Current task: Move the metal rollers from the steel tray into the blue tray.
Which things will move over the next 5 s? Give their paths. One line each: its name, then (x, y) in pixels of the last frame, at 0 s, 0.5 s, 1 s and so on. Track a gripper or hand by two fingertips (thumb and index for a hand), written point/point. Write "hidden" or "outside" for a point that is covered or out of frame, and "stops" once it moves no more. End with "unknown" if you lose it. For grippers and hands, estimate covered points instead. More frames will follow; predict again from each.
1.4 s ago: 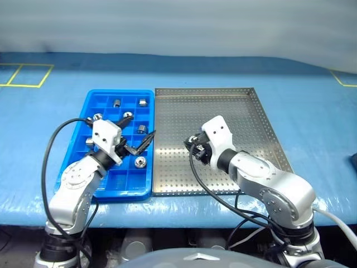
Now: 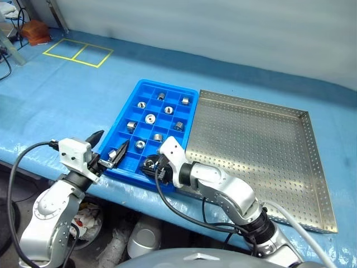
metal roller: (149, 164) (148, 167) (141, 169) (131, 172) (129, 175) (129, 177) (129, 176) (129, 177) (126, 178) hidden hidden
metal roller: (158, 137) (157, 138) (150, 139) (138, 141) (135, 142) (147, 138) (212, 142) hidden hidden (206, 146) (201, 144)
left gripper: (104, 130)/(129, 140) (114, 129)/(138, 141) (124, 128)/(147, 141) (128, 128)/(150, 141) (128, 128)/(150, 141) (128, 128)/(150, 142) (129, 129)/(151, 143) (134, 128)/(154, 142) (150, 124)/(168, 140) (184, 119)/(199, 137) (192, 130)/(204, 144)
right gripper: (139, 167)/(148, 157) (147, 162)/(161, 146) (155, 157)/(172, 138) (157, 156)/(174, 139) (156, 157)/(173, 140) (157, 157)/(173, 140) (156, 158)/(173, 141) (165, 149)/(185, 135) (181, 144)/(204, 135) (206, 148)/(233, 143) (213, 151)/(241, 150)
human hand: outside outside outside (165, 123)/(161, 116) (135, 146)/(131, 138) (151, 140)/(144, 134) (215, 148)/(206, 136) outside outside outside outside

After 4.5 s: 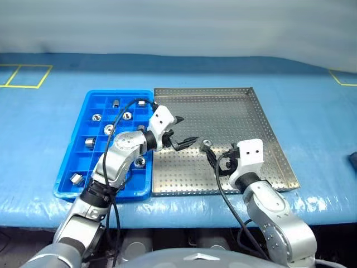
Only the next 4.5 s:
metal roller: hidden hidden hidden hidden hidden (125, 179) (125, 179) (124, 178) (120, 180) (116, 183)
metal roller: (206, 146) (201, 144) (198, 141) (191, 126) (155, 127) (133, 131) (133, 138) (130, 141) hidden hidden
left gripper: (184, 119)/(199, 137) (192, 130)/(204, 144) (196, 136)/(205, 145) (187, 123)/(196, 131) (149, 126)/(161, 130) (126, 130)/(140, 132) (127, 137)/(141, 136) (127, 127)/(150, 131) (141, 115)/(163, 125) (155, 117)/(173, 131)
right gripper: (206, 148)/(233, 143) (213, 151)/(241, 150) (217, 152)/(245, 152) (205, 146)/(232, 144) (183, 147)/(207, 138) (169, 149)/(191, 136) (167, 153)/(188, 138) (170, 152)/(192, 138) (188, 149)/(212, 138) (205, 149)/(231, 141)

